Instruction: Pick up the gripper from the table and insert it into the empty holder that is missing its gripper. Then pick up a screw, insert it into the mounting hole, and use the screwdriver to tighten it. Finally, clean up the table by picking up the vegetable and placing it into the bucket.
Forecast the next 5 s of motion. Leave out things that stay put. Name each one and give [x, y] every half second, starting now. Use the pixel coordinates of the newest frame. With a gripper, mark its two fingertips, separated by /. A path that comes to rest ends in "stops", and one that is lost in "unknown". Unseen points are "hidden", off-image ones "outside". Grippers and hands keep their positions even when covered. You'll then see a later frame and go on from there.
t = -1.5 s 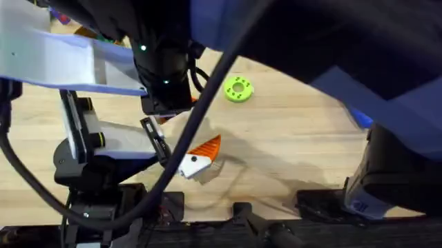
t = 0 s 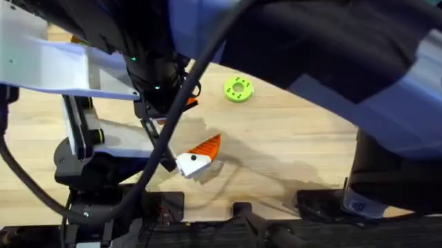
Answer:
small black screw: hidden hidden hidden hidden [166, 107] [166, 107] [166, 107] [166, 107] [166, 107] [168, 111] [176, 126]
left gripper: [198, 102]/[220, 134] [199, 103]/[221, 135] [200, 103]/[222, 137] [201, 104]/[222, 138] [201, 105]/[222, 138] [201, 105]/[222, 138] [201, 105]/[222, 138] [201, 105]/[222, 138] [201, 104]/[222, 138] [202, 107]/[220, 135] [211, 121]/[212, 123]
right gripper: [162, 107]/[166, 105] [163, 107]/[167, 106] [164, 108]/[168, 107] [158, 115]/[175, 108] [130, 87]/[174, 78] [227, 79]/[274, 69] [302, 75]/[352, 71] [316, 75]/[365, 73] stops

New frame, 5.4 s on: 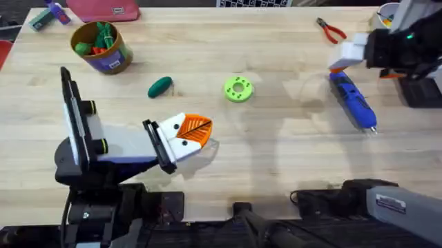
blue electric screwdriver: [354, 100] [354, 100] [353, 100] [352, 100] [351, 99] [350, 87] [351, 39] [321, 6] [249, 3] [191, 28] [160, 43]
right gripper: [331, 72]/[381, 76] [335, 82]/[377, 82] [337, 90]/[374, 87] [336, 91]/[366, 89] [335, 92]/[359, 92] [335, 79]/[355, 80] outside outside outside [170, 3]/[178, 0] [144, 63]/[153, 29]

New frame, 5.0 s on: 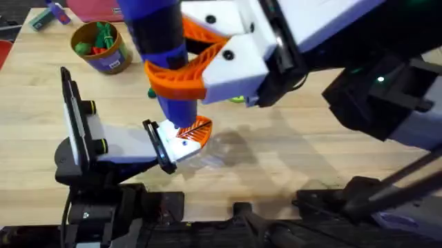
blue electric screwdriver: [160, 43] [144, 53] [134, 63] [135, 68] [136, 73] [134, 67] [135, 68] [136, 72] [140, 73] [134, 54] [148, 29]
right gripper: [144, 63]/[153, 29] [133, 80]/[142, 43] [127, 91]/[134, 53] [128, 93]/[135, 55] [128, 94]/[135, 60] [126, 89]/[133, 54] [127, 90]/[134, 55] [129, 93]/[135, 59] [133, 94]/[139, 60] [124, 80]/[132, 45] [113, 35]/[127, 8]

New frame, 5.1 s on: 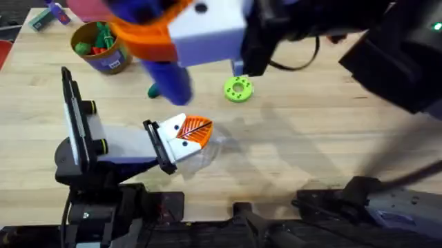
blue electric screwdriver: [152, 24] [253, 48] [293, 72] [294, 81] [295, 78] stops
dark green toy cucumber: [160, 87] [160, 87] [160, 87] [160, 87] [160, 87] [160, 87] [160, 87] [160, 87] [160, 87] [144, 66] [105, 34]
small black screw: [176, 127] [176, 127] [176, 127] [167, 120] [152, 109] [139, 101] hidden hidden hidden hidden hidden
left gripper: [211, 121]/[213, 123] [211, 121]/[213, 123] [211, 121]/[213, 123] [201, 113]/[210, 120] [185, 100]/[207, 116] [171, 86]/[190, 102] [166, 65]/[119, 55] [171, 85]/[135, 69] [173, 98]/[144, 79] [154, 71]/[139, 61] [115, 36]/[97, 29]
right gripper: [110, 24]/[126, 0] [228, 50]/[243, 31] [275, 79]/[286, 63] [281, 79]/[300, 66] [290, 58]/[326, 51] [299, 51]/[348, 49] [303, 102]/[351, 104] [300, 112]/[347, 114] stops

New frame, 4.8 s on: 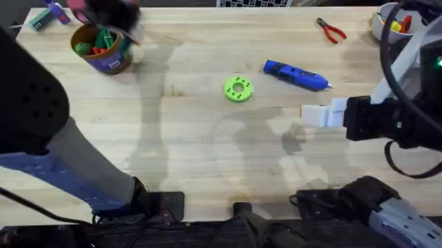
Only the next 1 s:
dark green toy cucumber: [127, 40] [72, 25] [89, 31]
left gripper: [137, 43]/[120, 34] [82, 25]/[63, 21] [102, 26]/[66, 25]

